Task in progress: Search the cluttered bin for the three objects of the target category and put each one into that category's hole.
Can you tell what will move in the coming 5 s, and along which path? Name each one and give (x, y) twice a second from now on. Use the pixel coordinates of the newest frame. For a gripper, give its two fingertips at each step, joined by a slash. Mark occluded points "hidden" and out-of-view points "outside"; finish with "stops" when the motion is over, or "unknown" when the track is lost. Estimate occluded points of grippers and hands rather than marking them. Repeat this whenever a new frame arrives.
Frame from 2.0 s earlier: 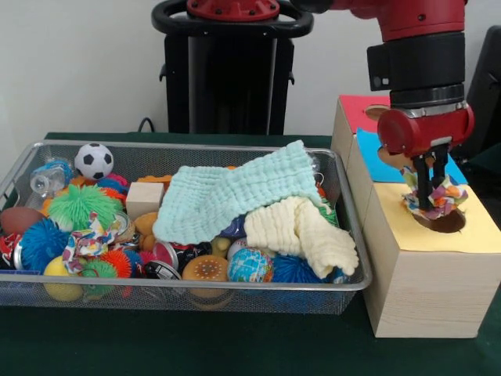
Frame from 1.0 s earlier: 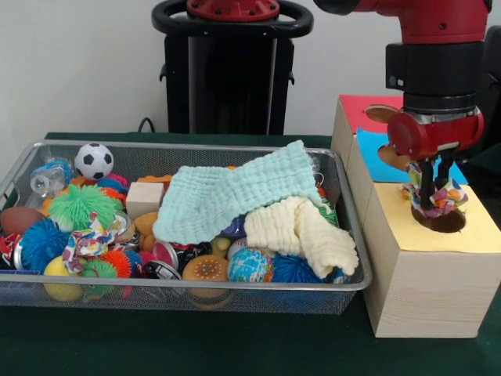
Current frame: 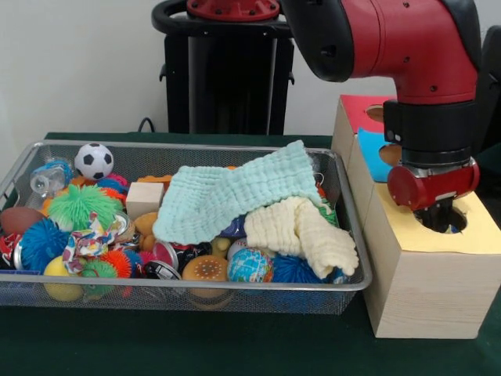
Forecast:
gripper: (432, 252)/(431, 252) (436, 257)/(436, 257) (436, 259)/(435, 259) (443, 257)/(424, 262) (442, 257)/(423, 262) (443, 257)/(425, 261) (422, 261)/(422, 261) (419, 255)/(419, 255) (422, 244)/(422, 244) (427, 243)/(427, 243) (440, 241)/(440, 241)

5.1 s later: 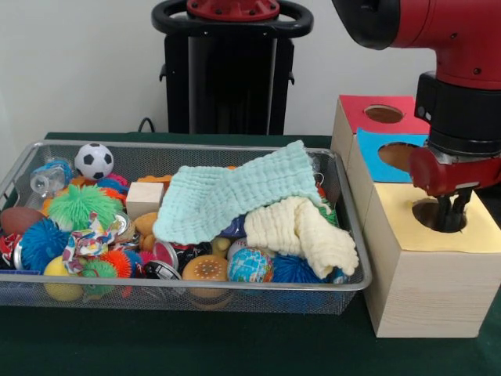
gripper: (442, 239)/(442, 239) (444, 224)/(444, 224) (446, 199)/(446, 199) (445, 170)/(445, 170) (402, 169)/(402, 169) (328, 176)/(328, 176) (286, 172)/(286, 172) (286, 175)/(286, 175) (267, 183)/(267, 183) (216, 197)/(216, 197) (188, 225)/(188, 225)

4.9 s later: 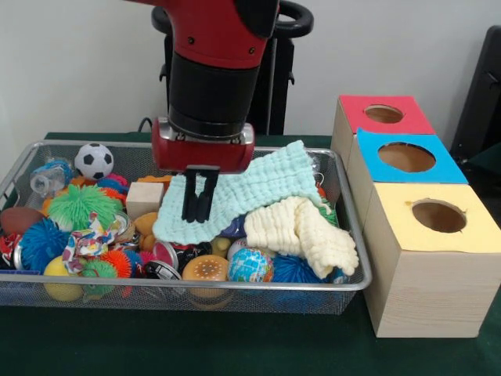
gripper: (190, 221)/(190, 221) (172, 254)/(172, 254) (146, 265)/(146, 265) (117, 265)/(117, 265) (99, 246)/(99, 246) (99, 243)/(99, 243) (100, 247)/(100, 247) (92, 253)/(92, 253) (70, 244)/(70, 244) (61, 235)/(58, 235) (78, 233)/(45, 235)

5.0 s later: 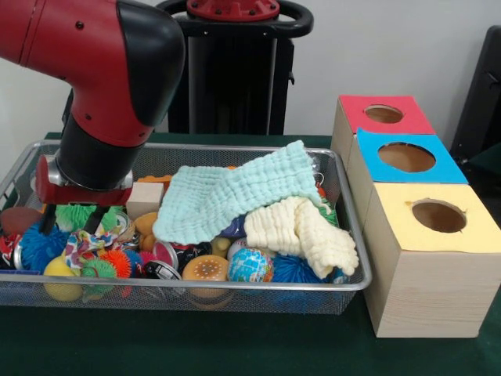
crumpled colorful dotted paper: (87, 244) (88, 243) (89, 244) (87, 247) (85, 249) (84, 250) (82, 249) (75, 246) (67, 242) (63, 239) (74, 233)
gripper: (78, 234)/(45, 235) (94, 231)/(61, 232) (120, 228)/(88, 230) (118, 242)/(85, 244) (100, 263)/(67, 266) (104, 264)/(72, 267) (96, 263)/(66, 266) (78, 249)/(48, 250) (42, 235)/(41, 235) (34, 232)/(34, 232) (47, 216)/(47, 216)

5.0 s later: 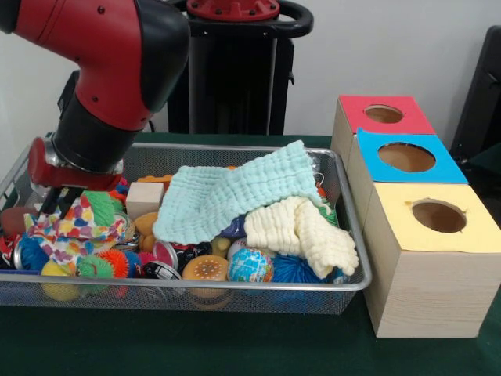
crumpled colorful dotted paper: (74, 233) (97, 204) (133, 182) (176, 163) (217, 153) (274, 151) (323, 155) (357, 169) (415, 182) (440, 189) (431, 205)
gripper: (47, 216)/(47, 216) (68, 183)/(68, 183) (107, 172)/(107, 172) (153, 153)/(153, 153) (202, 141)/(202, 141) (251, 141)/(251, 141) (302, 145)/(302, 145) (324, 156)/(324, 156) (380, 170)/(380, 170) (419, 173)/(419, 173) (404, 193)/(404, 193)

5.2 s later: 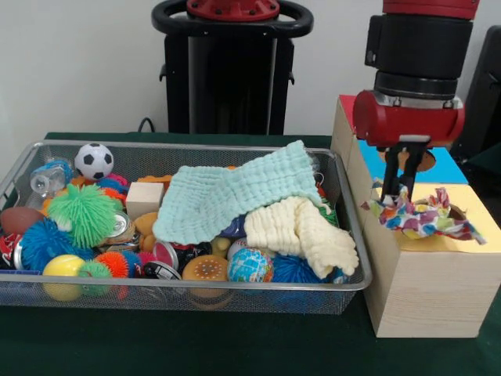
crumpled colorful dotted paper: (420, 215) (397, 217) (390, 209) (392, 205) (397, 204) (409, 197) (422, 197) (444, 206) (447, 209) (449, 212) (453, 215)
gripper: (391, 206)/(391, 206) (360, 221)/(360, 221) (359, 208)/(359, 208) (365, 205)/(365, 205) (371, 203)/(371, 203) (379, 192)/(379, 192) (394, 188)/(394, 188) (419, 199)/(419, 199) (425, 207)/(425, 207) (419, 218)/(419, 218) (427, 239)/(427, 239)

